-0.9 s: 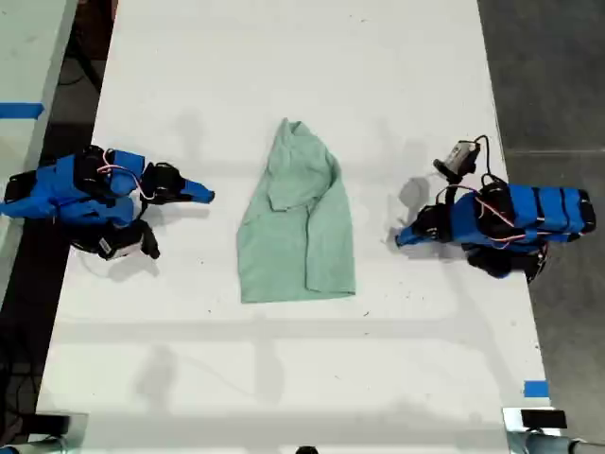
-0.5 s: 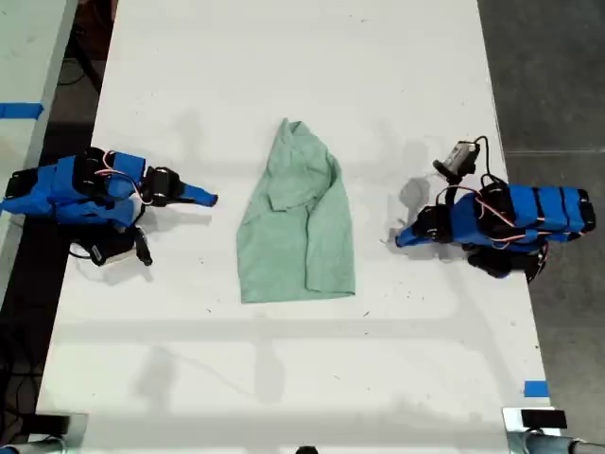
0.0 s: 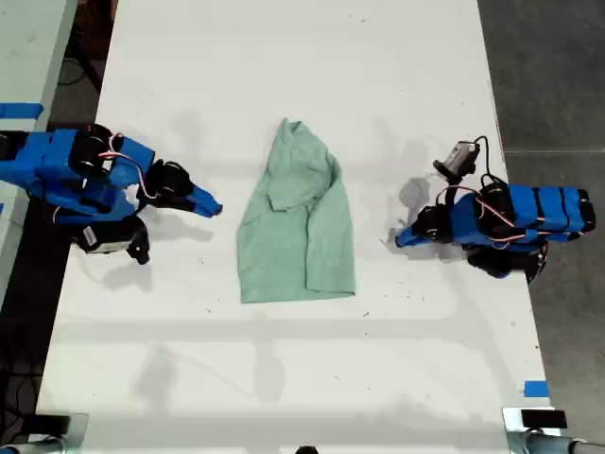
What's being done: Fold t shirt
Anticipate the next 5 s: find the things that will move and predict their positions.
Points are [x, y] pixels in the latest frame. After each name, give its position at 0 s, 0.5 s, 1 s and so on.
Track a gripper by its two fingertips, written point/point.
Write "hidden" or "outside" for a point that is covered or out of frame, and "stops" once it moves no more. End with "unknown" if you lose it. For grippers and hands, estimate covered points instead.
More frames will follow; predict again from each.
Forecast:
green t-shirt: [297, 223] [297, 223] [282, 223] [291, 216] stops
robot's left gripper: [220, 218]/[222, 217] [245, 255]/[258, 254] [237, 239]/[237, 239] [302, 240]/[309, 240] [275, 195]/[287, 192] [213, 190]/[223, 176] [209, 194]/[210, 194] stops

